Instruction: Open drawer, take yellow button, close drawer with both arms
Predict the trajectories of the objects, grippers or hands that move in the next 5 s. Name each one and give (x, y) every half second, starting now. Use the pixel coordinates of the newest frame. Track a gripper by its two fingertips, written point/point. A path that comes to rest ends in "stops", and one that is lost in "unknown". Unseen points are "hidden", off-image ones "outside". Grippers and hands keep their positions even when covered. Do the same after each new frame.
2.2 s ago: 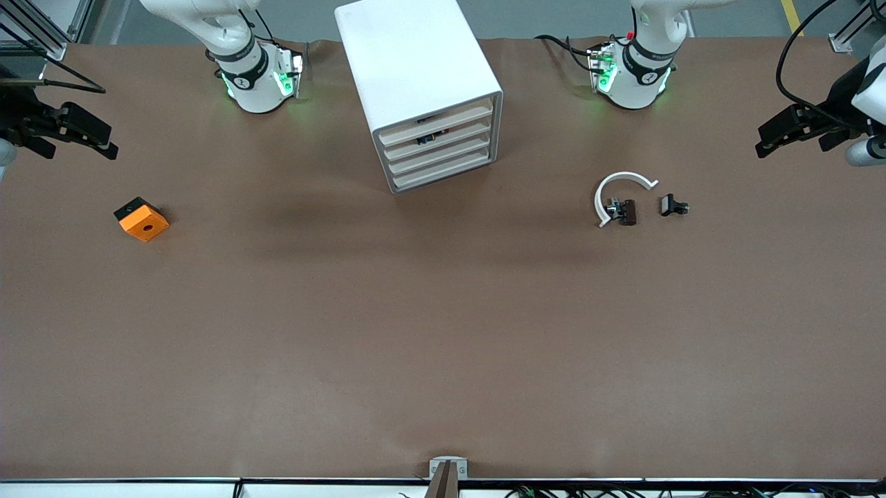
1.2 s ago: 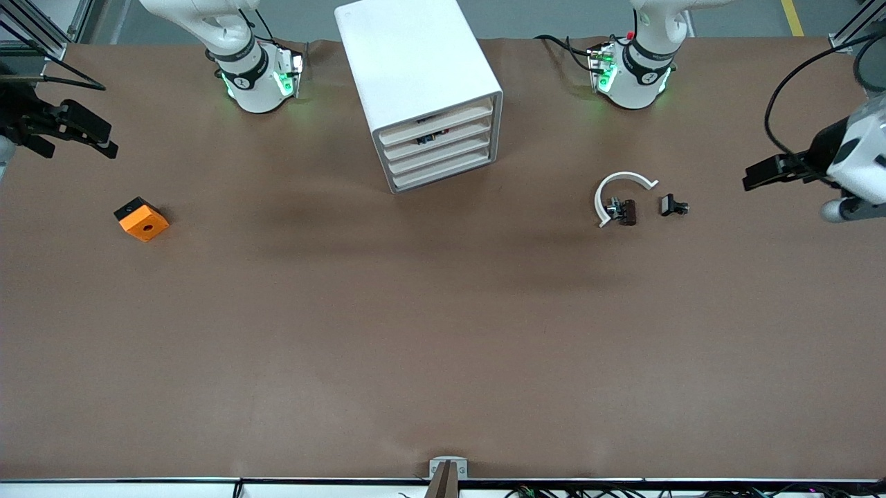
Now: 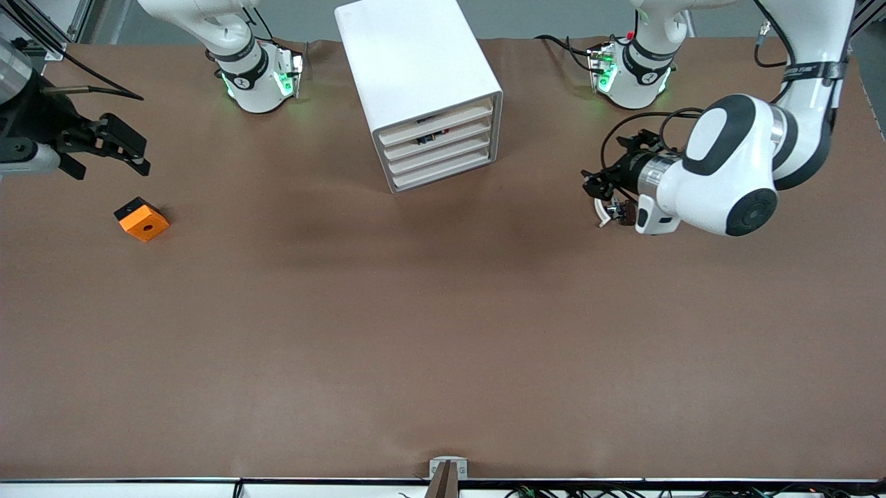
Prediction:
white cabinet drawer: (438, 119) (438, 119) (438, 119) (438, 119) (438, 119) (438, 119) (438, 120) (440, 127) (443, 134) (445, 141) (447, 145)
robot's left gripper: (586, 174)/(618, 143) (552, 172)/(571, 135) (515, 176)/(516, 138) (484, 179)/(484, 145) (467, 160)/(465, 130) (458, 135)/(457, 113) (453, 124)/(452, 108) (453, 119)/(452, 115) (457, 136)/(457, 131) (470, 162)/(469, 157) (477, 183)/(474, 165)
robot's right gripper: (86, 174)/(146, 171) (113, 185)/(171, 183) (136, 193)/(192, 194) (153, 200)/(208, 204) (187, 215)/(241, 221) (201, 221)/(255, 229) (216, 220)/(269, 227) (236, 225)/(289, 230) (259, 206)/(311, 215) (331, 153)/(376, 175) (400, 127)/(436, 155)

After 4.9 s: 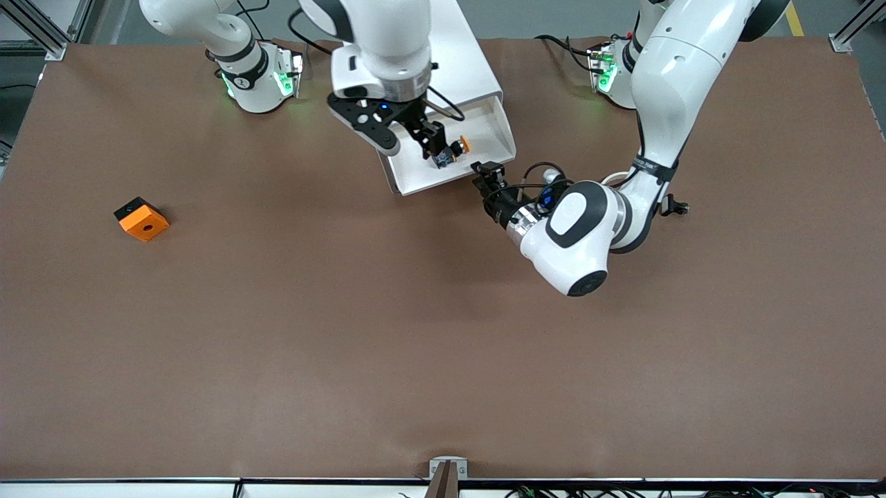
white cabinet drawer: (447, 145) (447, 145) (447, 145) (447, 145) (447, 145) (447, 145) (447, 145) (444, 138) (441, 129) (438, 121) (438, 119)
yellow button with dark base: (448, 152) (448, 152) (448, 152) (448, 152) (448, 152) (374, 165) (219, 197) (198, 235) (193, 274) (207, 281) (212, 285)
robot's left gripper: (475, 177)/(474, 164) (480, 202)/(477, 167) (499, 224)/(504, 183) (526, 251)/(536, 209) (516, 262)/(534, 224) (498, 249)/(525, 218) (468, 212)/(499, 189) (445, 188)/(479, 170) (426, 161)/(462, 149) (417, 143)/(453, 134) (417, 144)/(453, 134)
robot's right gripper: (388, 126)/(426, 154) (423, 138)/(453, 167) (433, 136)/(458, 168) (436, 146)/(453, 169) (439, 153)/(449, 167) (360, 163)/(375, 178) (206, 207)/(227, 214) (149, 271)/(169, 271) (181, 286)/(198, 286) (200, 289)/(216, 289) (203, 294)/(219, 294)

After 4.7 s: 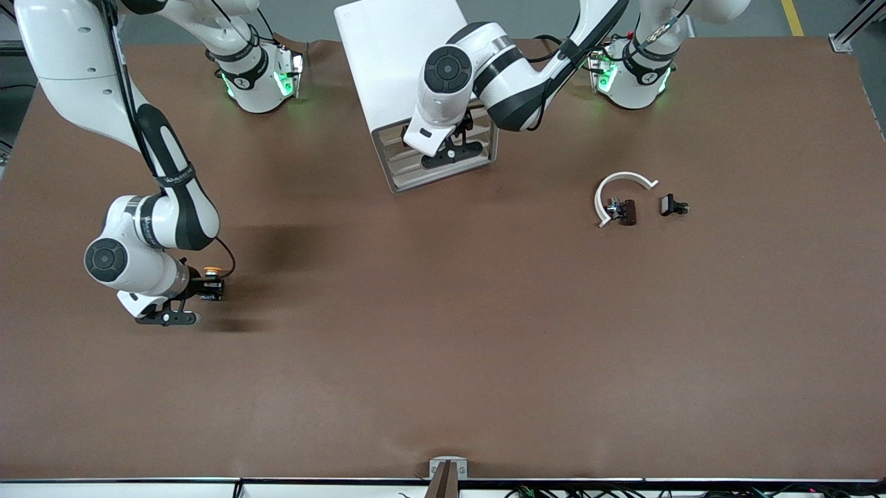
robot's left gripper: (417, 143)/(453, 134) (418, 147)/(454, 137) (453, 200)/(489, 184) (527, 233)/(567, 219) (636, 243)/(680, 231) (736, 218)/(785, 209) (754, 194)/(809, 187) (775, 168)/(836, 166) (771, 144)/(831, 142) (755, 133)/(815, 132) (751, 131)/(810, 131)
robot's right gripper: (203, 292)/(218, 292) (201, 294)/(221, 294) (183, 288)/(220, 289) (165, 268)/(206, 267) (134, 240)/(180, 238) (92, 201)/(145, 200) (74, 195)/(131, 191) (63, 193)/(121, 191) (53, 191)/(112, 192) stops

